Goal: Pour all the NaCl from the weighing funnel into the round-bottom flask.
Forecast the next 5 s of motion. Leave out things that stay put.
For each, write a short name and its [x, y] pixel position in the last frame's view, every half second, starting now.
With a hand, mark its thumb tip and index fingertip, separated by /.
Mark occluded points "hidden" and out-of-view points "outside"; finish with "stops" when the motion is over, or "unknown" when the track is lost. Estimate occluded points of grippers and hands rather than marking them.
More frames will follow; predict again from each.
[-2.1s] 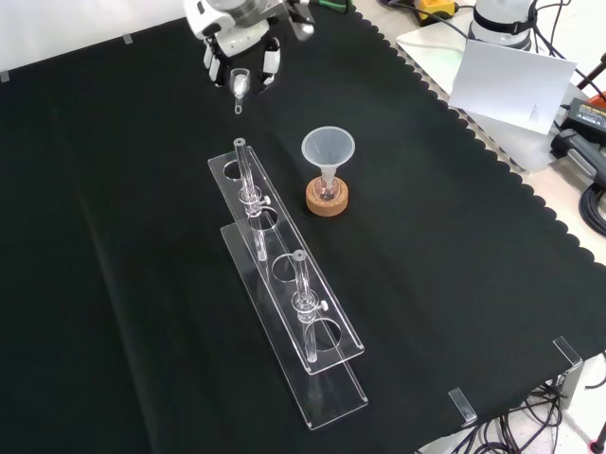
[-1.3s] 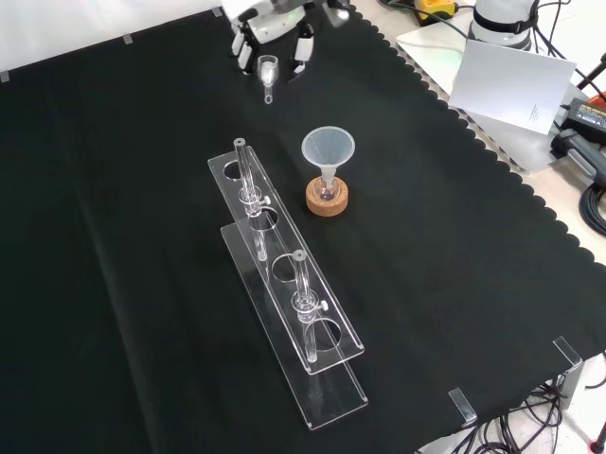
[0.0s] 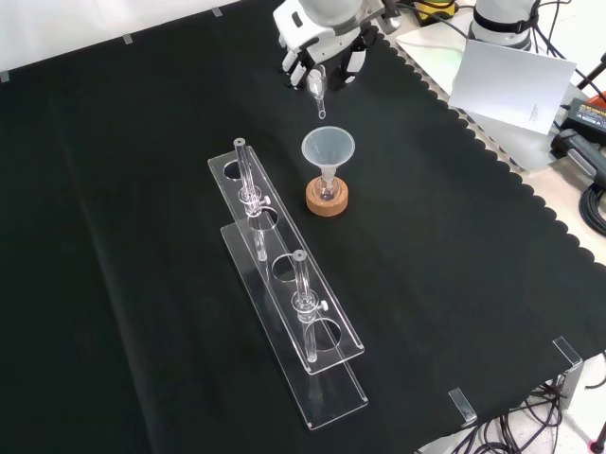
glass weighing funnel: [317, 87] [316, 94] [315, 96] [315, 96] [316, 98] [318, 103] [319, 104] stops
five-fingered robot hand: [334, 88]/[304, 83] [332, 93]/[303, 90] [331, 95]/[302, 92] [331, 95]/[302, 94] [331, 96]/[303, 95] [333, 98]/[305, 99] [333, 98]/[305, 100] stops

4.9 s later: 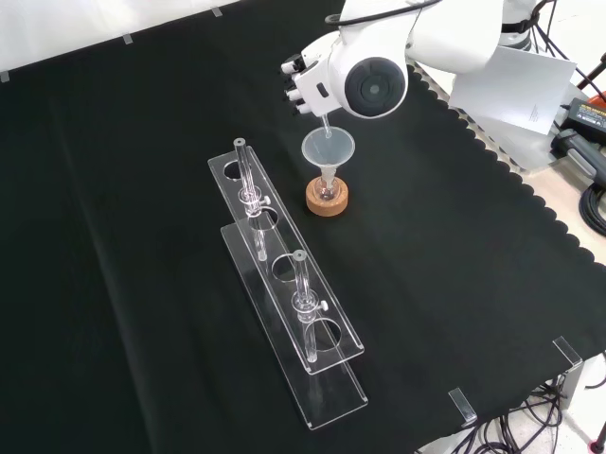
glass weighing funnel: [321, 108] [321, 108] [322, 109] [322, 109] [323, 111] [324, 112] stops
five-fingered robot hand: [335, 100]/[307, 104] [335, 100]/[307, 104] [335, 100]/[307, 105] [335, 100]/[307, 106] [336, 101]/[308, 107] [336, 102]/[308, 108] [337, 103]/[310, 110] stops

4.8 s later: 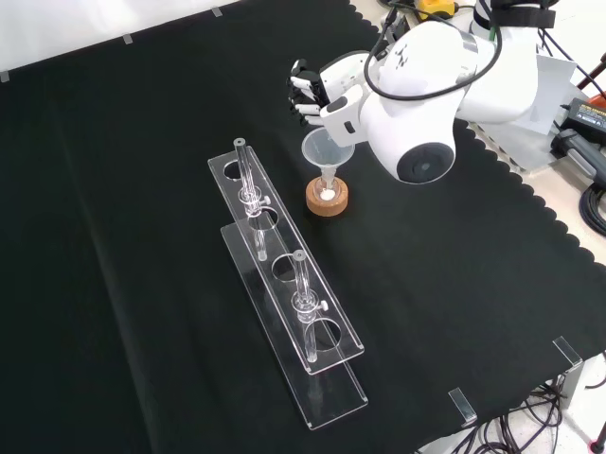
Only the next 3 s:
glass weighing funnel: [327, 117] [327, 113] [324, 111] [321, 108] [314, 99] [306, 92] [299, 80]
five-fingered robot hand: [338, 105]/[312, 114] [340, 104]/[312, 110] [338, 102]/[309, 107] [335, 100]/[307, 104] [329, 95]/[300, 96] [323, 87]/[293, 88] [316, 77]/[286, 77]

